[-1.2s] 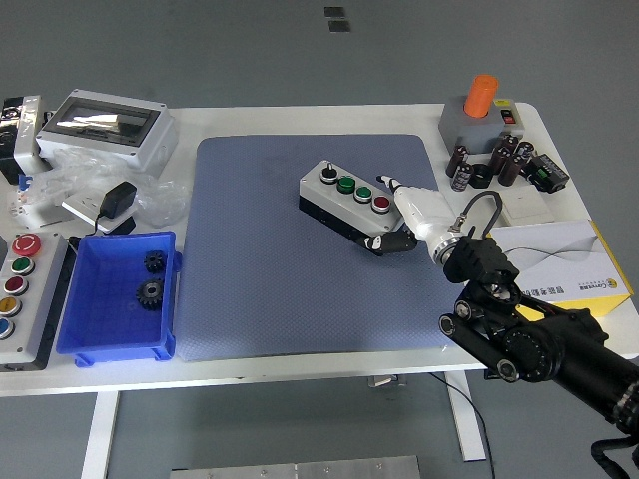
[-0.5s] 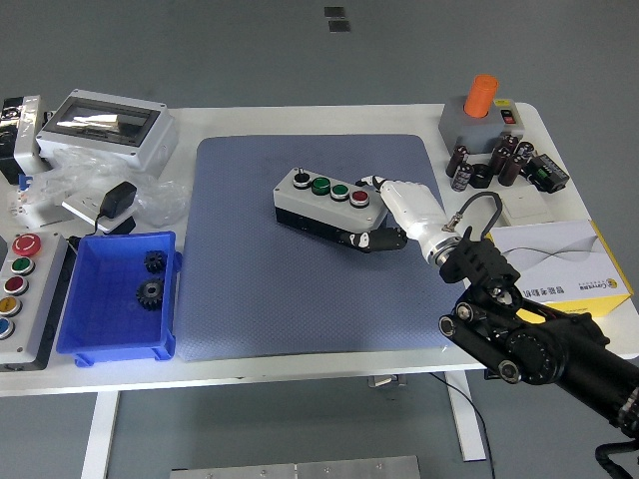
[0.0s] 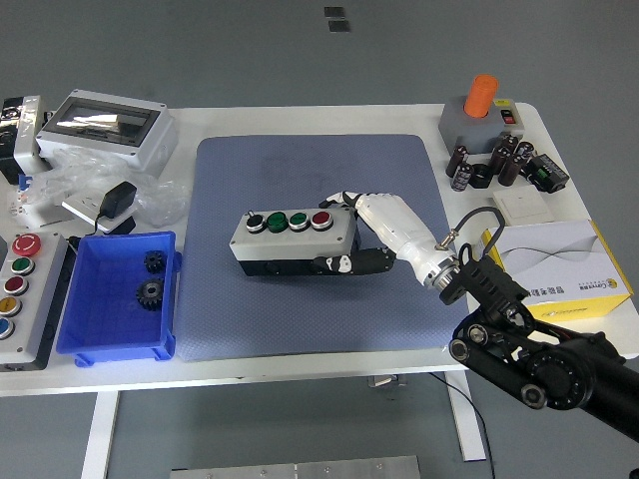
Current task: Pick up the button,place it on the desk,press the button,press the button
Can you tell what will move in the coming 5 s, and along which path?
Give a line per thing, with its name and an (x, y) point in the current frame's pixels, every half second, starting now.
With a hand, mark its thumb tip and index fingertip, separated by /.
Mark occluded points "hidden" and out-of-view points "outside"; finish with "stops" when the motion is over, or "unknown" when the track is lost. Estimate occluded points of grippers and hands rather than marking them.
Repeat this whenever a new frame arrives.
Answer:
grey four-button control box: (295, 242) (299, 261) (306, 264) stops
white and black robot hand: (313, 262)/(319, 205) (322, 282)/(324, 226) (331, 286)/(327, 225) (339, 275)/(332, 195) (343, 252)/(329, 161) (346, 248)/(325, 184) (350, 258)/(324, 242) (349, 265)/(323, 246) (341, 214)/(319, 203) (324, 241)/(307, 180) (318, 269)/(303, 193)

